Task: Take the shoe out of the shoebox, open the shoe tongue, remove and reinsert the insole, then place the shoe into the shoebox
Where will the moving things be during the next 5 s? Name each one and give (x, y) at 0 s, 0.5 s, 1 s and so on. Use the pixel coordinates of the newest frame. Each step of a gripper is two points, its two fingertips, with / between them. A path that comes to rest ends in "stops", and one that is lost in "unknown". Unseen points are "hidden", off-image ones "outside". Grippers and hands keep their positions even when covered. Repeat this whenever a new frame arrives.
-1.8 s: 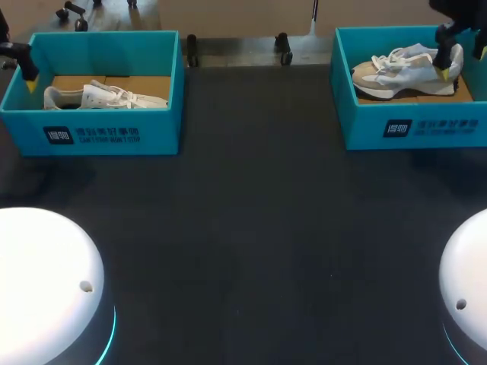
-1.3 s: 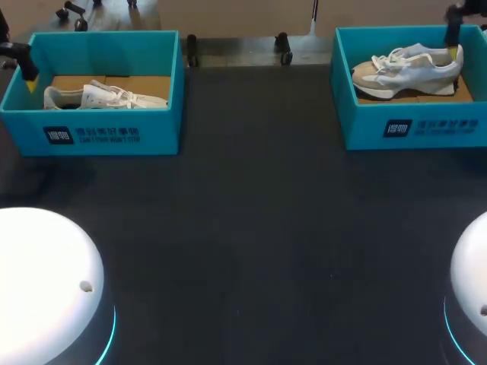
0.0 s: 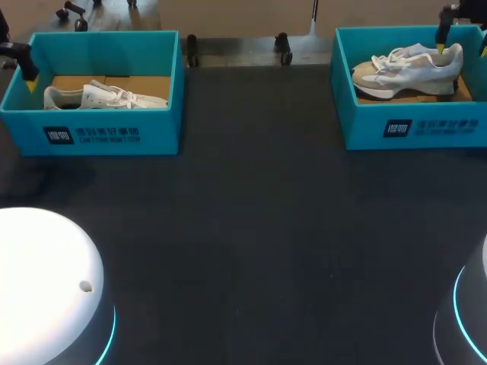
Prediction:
white and beige sneaker: (409, 73) (409, 73) (409, 73) (409, 73) (409, 73) (409, 73) (409, 73) (408, 72) (410, 63) (416, 41) (411, 33)
robot's right gripper: (441, 54)/(477, 55) (440, 49)/(475, 46) (439, 55)/(474, 49) (445, 57)/(471, 53) (443, 61)/(469, 57) (444, 68)/(469, 64) (443, 74)/(468, 71) (450, 75)/(461, 74) (454, 68)/(460, 67) (467, 43)/(474, 43) (482, 21)/outside

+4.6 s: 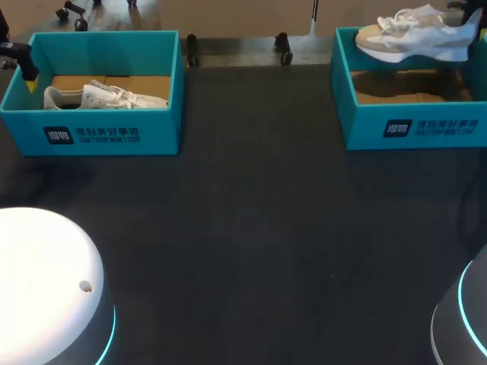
white and beige sneaker: (417, 36) (410, 32) (402, 28) (372, 45) (343, 66) (330, 88) (317, 114) (303, 140) (276, 188) (254, 221) (243, 238)
robot's right gripper: (472, 38)/(479, 37) (484, 18)/outside (475, 21)/(483, 20) (437, 56)/(445, 56) (407, 76)/(416, 76) (409, 73)/(418, 72) (382, 118)/(390, 118) (370, 147)/(378, 146) (354, 185)/(362, 185) (323, 225)/(331, 225) (318, 234)/(326, 233)

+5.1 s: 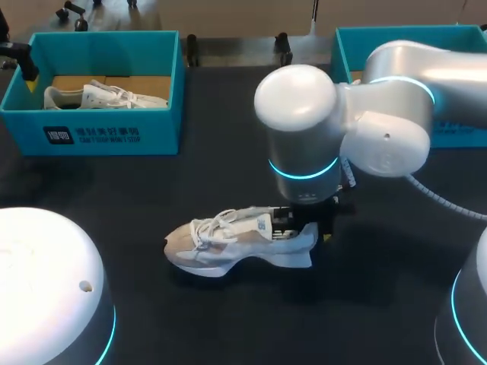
robot's right gripper: (314, 237)/(322, 237) (311, 245)/(319, 244) (311, 244)/(319, 243) (305, 245)/(322, 244) (284, 234)/(326, 235) (295, 217)/(336, 209) (323, 218)/(355, 202) (343, 233)/(353, 211) (370, 244)/(356, 218) (372, 246)/(358, 217) (383, 250)/(370, 219)

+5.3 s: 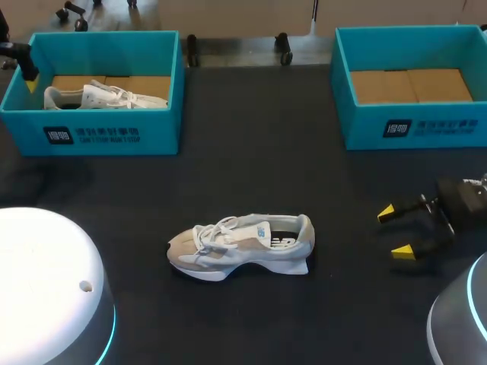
robot's right gripper: (391, 253)/(379, 222) (382, 257)/(373, 224) (354, 262)/(350, 228) (351, 260)/(349, 226) (329, 259)/(329, 226) (311, 263)/(309, 228) (300, 262)/(296, 228) (293, 264)/(289, 229) (288, 265)/(284, 229) (285, 265)/(282, 230) (285, 264)/(282, 234)

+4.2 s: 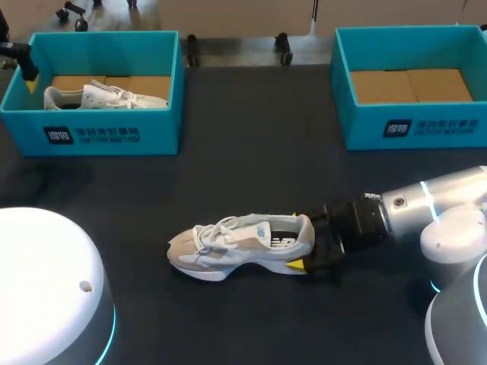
robot's left gripper: (31, 88)/outside (31, 88)/outside (31, 88)/outside (63, 103)/(16, 103) (72, 110)/(26, 120) (109, 137)/(72, 156) (105, 139)/(88, 165) (135, 157)/(145, 185) (139, 169)/(171, 190) (167, 205)/(213, 215) (171, 210)/(218, 210)

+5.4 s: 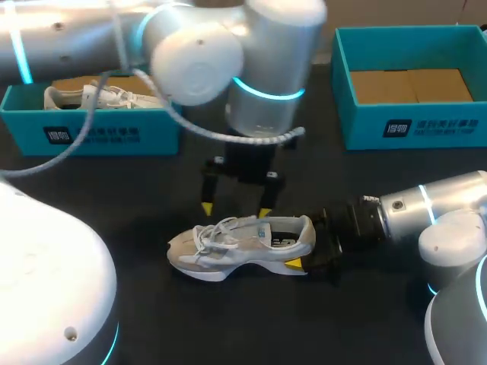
robot's left gripper: (210, 211)/(254, 215) (240, 221)/(280, 227) (241, 229)/(273, 237) (235, 233)/(260, 240) (236, 232)/(253, 236) (232, 231)/(245, 233) (221, 232)/(223, 232) (188, 238)/(190, 238) (184, 247)/(186, 247) (153, 247)/(186, 244) (161, 219)/(195, 219)

